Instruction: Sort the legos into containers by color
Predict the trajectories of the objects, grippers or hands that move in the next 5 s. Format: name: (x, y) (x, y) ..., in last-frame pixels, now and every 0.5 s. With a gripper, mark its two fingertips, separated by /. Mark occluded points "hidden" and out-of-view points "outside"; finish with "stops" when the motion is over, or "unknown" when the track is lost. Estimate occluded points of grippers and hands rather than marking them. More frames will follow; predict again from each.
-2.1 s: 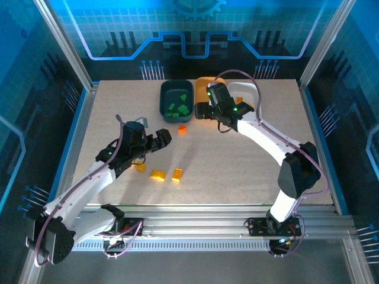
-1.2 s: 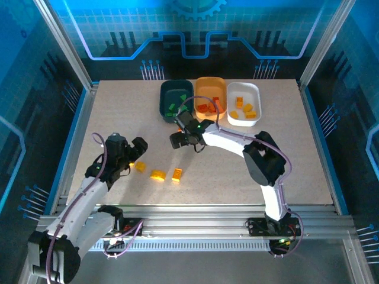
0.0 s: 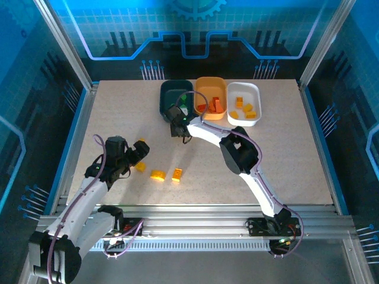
long yellow lego brick: (177, 175) (177, 175) (177, 175) (177, 175) (177, 175) (177, 175) (177, 175) (177, 175) hidden hidden (242, 111)
robot's left gripper: (130, 161)/(145, 148) (130, 161)/(145, 148) (132, 161)/(146, 148) (147, 162)/(159, 149) (160, 158)/(174, 148) (134, 154)/(148, 140) (130, 166)/(142, 150) (129, 164)/(141, 148) (131, 163)/(142, 148) (163, 155)/(176, 144) (168, 154)/(182, 145)
robot's right gripper: (177, 131)/(187, 130) (178, 130)/(186, 129) (184, 132)/(192, 130) (198, 104)/(206, 103) (205, 103)/(218, 103) (189, 123)/(204, 119) (173, 171)/(188, 165) (176, 174)/(188, 172) (181, 168)/(188, 167) (226, 109)/(233, 110) (236, 103)/(245, 105)

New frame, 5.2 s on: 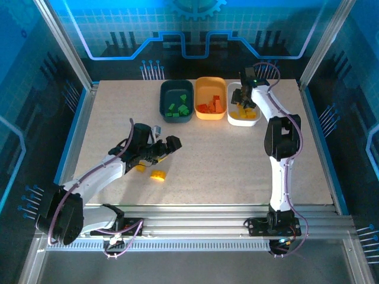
curved yellow lego brick: (158, 175) (158, 175) (158, 175) (163, 171) (168, 166) hidden hidden hidden (235, 109) stops
robot's left gripper: (167, 155)/(181, 146) (132, 150)/(145, 136) (121, 164)/(131, 146) (124, 165)/(133, 147) (127, 162)/(135, 144) (165, 156)/(177, 144) (166, 154)/(179, 143) (120, 154)/(129, 137) (114, 168)/(119, 149) (116, 168)/(120, 148) (128, 163)/(134, 145)
robot's right gripper: (236, 102)/(247, 104) (192, 123)/(207, 120) (159, 180)/(168, 166) (158, 179)/(162, 170) (176, 159)/(180, 155) (233, 101)/(239, 101) (233, 104)/(244, 105) (160, 153)/(172, 145) (138, 177)/(148, 164) (137, 170)/(141, 165) (173, 128)/(178, 125)

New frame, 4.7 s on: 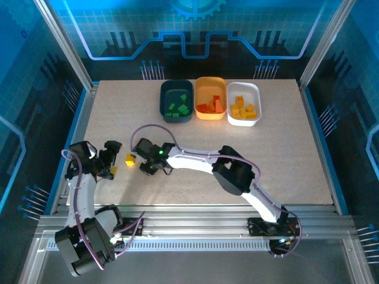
tall yellow lego brick: (130, 160) hidden hidden (130, 160) (130, 160) hidden hidden hidden hidden hidden (243, 104)
robot's left gripper: (116, 166)/(121, 147) (146, 163)/(156, 148) (144, 158)/(159, 146) (111, 164)/(117, 144) (111, 174)/(110, 153) (112, 171)/(111, 150) (113, 172)/(112, 152) (123, 170)/(125, 150) (141, 163)/(149, 146) (144, 163)/(155, 147) (128, 162)/(135, 144)
robot's right gripper: (146, 168)/(150, 163) (221, 102)/(227, 101) (233, 103)/(244, 104) (153, 139)/(168, 131) (129, 165)/(139, 152) (128, 163)/(136, 153) (131, 161)/(137, 154) (148, 139)/(155, 133) (229, 103)/(238, 103) (235, 105)/(249, 106) (177, 121)/(195, 116)

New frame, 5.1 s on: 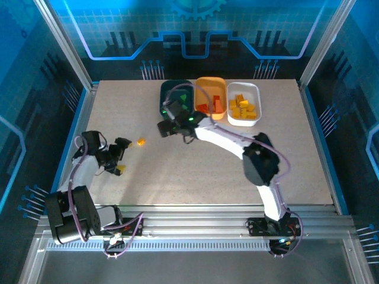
small yellow lego piece: (141, 141) hidden hidden hidden hidden hidden hidden (249, 109) (249, 109) hidden (249, 109)
robot's left gripper: (125, 165)/(131, 146) (120, 167)/(124, 147) (121, 167)/(125, 147) (121, 166)/(126, 146) (122, 166)/(126, 146) (122, 166)/(126, 146) (129, 162)/(135, 143) (169, 154)/(183, 142) (169, 149)/(186, 140) (127, 135)/(150, 132) (122, 140)/(143, 140)
robot's right gripper: (165, 127)/(183, 120) (141, 142)/(157, 133) (136, 145)/(149, 138) (137, 142)/(145, 137) (139, 140)/(144, 137) (142, 141)/(145, 139) (156, 131)/(159, 130) (243, 100)/(247, 101) (239, 101)/(253, 105) (232, 107)/(253, 108) (240, 120)/(262, 115)

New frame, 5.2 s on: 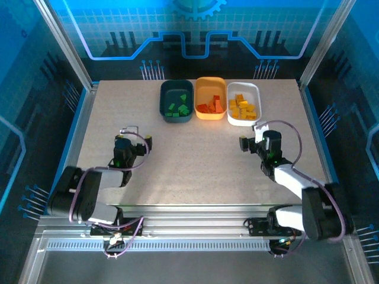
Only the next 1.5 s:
robot's left gripper: (126, 135)/(146, 136) (122, 131)/(143, 131) stops

